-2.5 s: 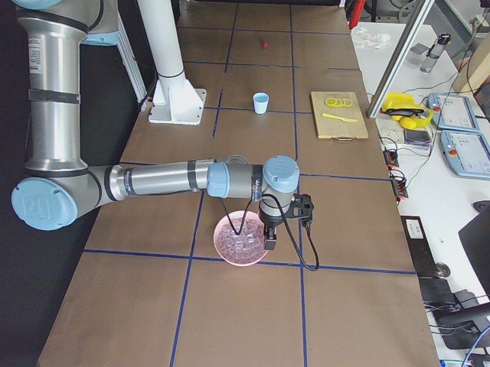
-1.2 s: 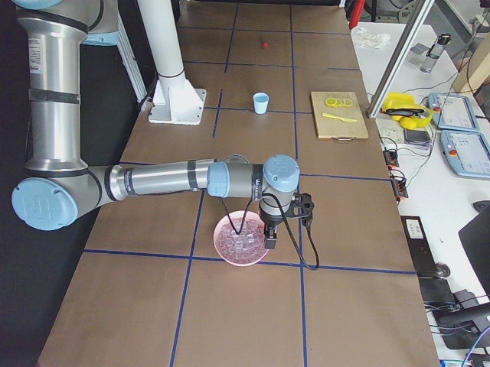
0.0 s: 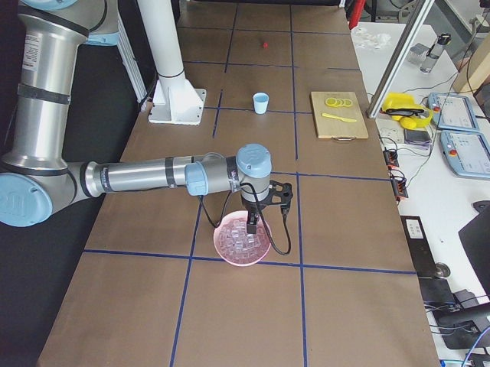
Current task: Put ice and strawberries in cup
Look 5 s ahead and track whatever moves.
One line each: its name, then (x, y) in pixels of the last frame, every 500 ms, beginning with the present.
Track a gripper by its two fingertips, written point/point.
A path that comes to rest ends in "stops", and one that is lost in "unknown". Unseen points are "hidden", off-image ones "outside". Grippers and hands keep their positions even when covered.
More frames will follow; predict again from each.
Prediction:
clear ice cube: (233, 240) (233, 240) (233, 240) (233, 240) (233, 240) (233, 240) (233, 240) (232, 234) (231, 228) (232, 216) (241, 171)
left gripper: (251, 233)/(253, 228) (234, 232)/(242, 227) (228, 235)/(239, 230) (224, 238)/(237, 233) (226, 239)/(237, 235) (227, 240)/(237, 236) (228, 242)/(237, 238) (228, 236)/(236, 232) (228, 229)/(234, 227) (230, 217)/(235, 214) (239, 172)/(244, 170)

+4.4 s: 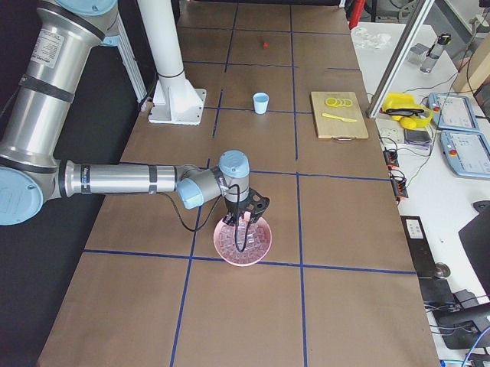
clear ice cube: (230, 223) (240, 178) (249, 134) (257, 97) (260, 90) hidden hidden hidden hidden hidden hidden
left gripper: (228, 224)/(234, 222) (238, 179)/(243, 177) (247, 134)/(252, 132) (255, 98)/(260, 96) (258, 91)/(263, 89) (257, 94)/(263, 92) (256, 97)/(264, 95) (257, 122)/(263, 119) (258, 159)/(262, 154) (259, 195)/(260, 190) (253, 217)/(254, 211)

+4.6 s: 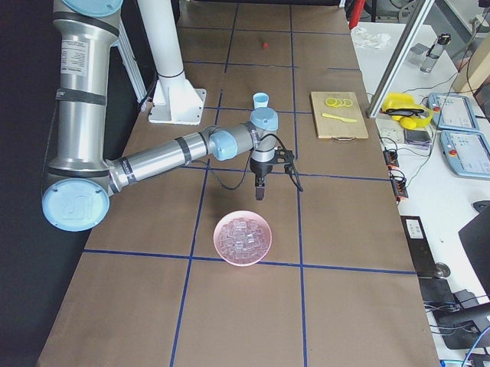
clear ice cube: (240, 249) (240, 249) (240, 249) (240, 249) (240, 249) (240, 249) (241, 243) (243, 213) (245, 183) (248, 141) (251, 101)
left gripper: (260, 200)/(260, 194) (253, 219)/(253, 213) (246, 239)/(246, 232) (240, 254)/(241, 247) (240, 253)/(241, 247) (240, 252)/(241, 247) (241, 245)/(242, 241) (243, 215)/(244, 211) (245, 185)/(246, 181) (248, 143)/(249, 139) (250, 102)/(252, 99)

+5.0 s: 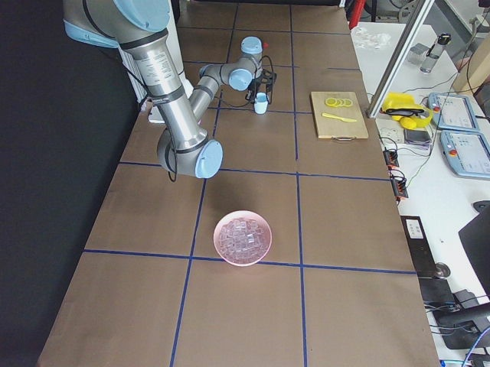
left gripper: (250, 102)/(252, 99) (253, 101)/(254, 98) (255, 99)/(257, 96) (257, 108)/(259, 105) (258, 150)/(258, 146) (259, 193)/(257, 188) (257, 217)/(255, 212) (256, 236)/(252, 231) (254, 249)/(250, 243) stops

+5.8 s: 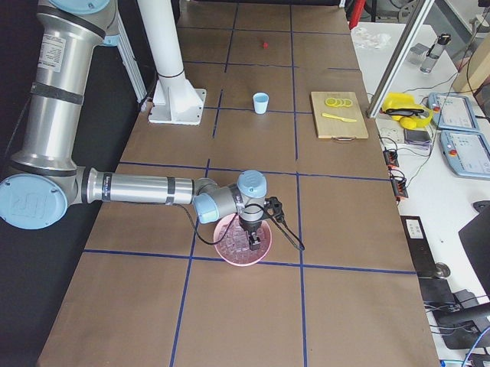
clear ice cube: (254, 245) (254, 244) (254, 215) (253, 170) (252, 124) (254, 106) (257, 92) hidden hidden hidden hidden
left gripper: (256, 249)/(253, 244) (255, 246)/(253, 242) (254, 217)/(252, 213) (254, 171)/(252, 168) (253, 126)/(251, 123) (255, 107)/(253, 104) (258, 93)/(256, 90) (261, 99)/(259, 95) (265, 106)/(262, 102) (267, 118)/(265, 113) (268, 135)/(266, 131)

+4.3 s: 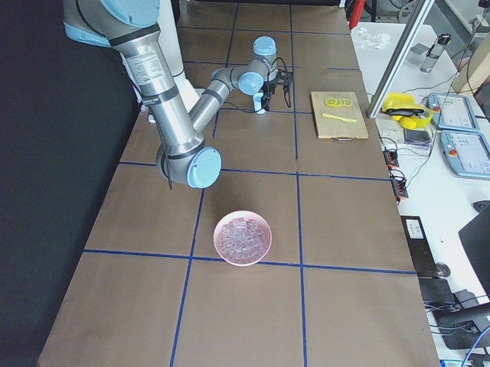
left gripper: (266, 110)/(264, 106) (267, 128)/(265, 123) (268, 145)/(267, 140) (269, 163)/(268, 158) stops
right gripper: outside outside outside (265, 45)/(265, 41) (265, 46)/(265, 42) (265, 47)/(265, 43) (266, 48)/(266, 45) (270, 53)/(270, 50) (268, 63)/(268, 60) (264, 74)/(264, 71) (261, 85)/(261, 82)

